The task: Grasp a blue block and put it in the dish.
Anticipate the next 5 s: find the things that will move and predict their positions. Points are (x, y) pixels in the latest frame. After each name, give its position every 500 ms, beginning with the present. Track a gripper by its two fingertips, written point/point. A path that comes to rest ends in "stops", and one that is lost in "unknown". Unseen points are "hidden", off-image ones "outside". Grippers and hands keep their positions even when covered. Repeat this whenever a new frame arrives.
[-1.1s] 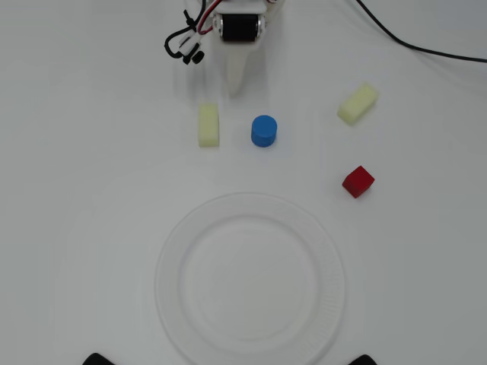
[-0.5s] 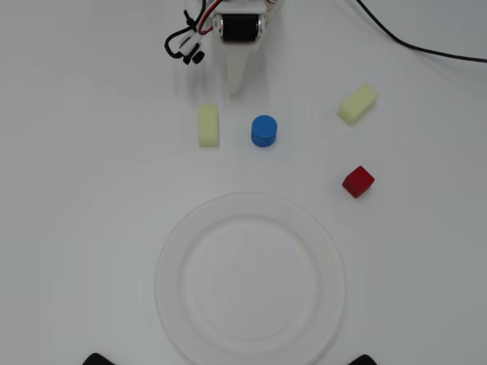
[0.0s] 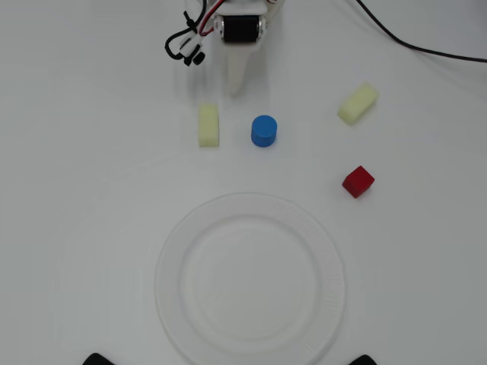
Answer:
blue cylindrical block: (264, 131) (264, 131) (264, 131) (264, 132) (263, 135) (255, 184) (250, 221) (241, 232) (244, 243) stops
gripper: (235, 73)/(235, 73) (253, 69)/(258, 85) (267, 98)/(280, 140) (260, 114)/(270, 142) (258, 125)/(261, 132) (252, 176)/(258, 181) (249, 222)/(254, 229) (235, 211)/(245, 237) (226, 135)/(243, 194) (229, 71)/(245, 101) (234, 88)/(242, 120)

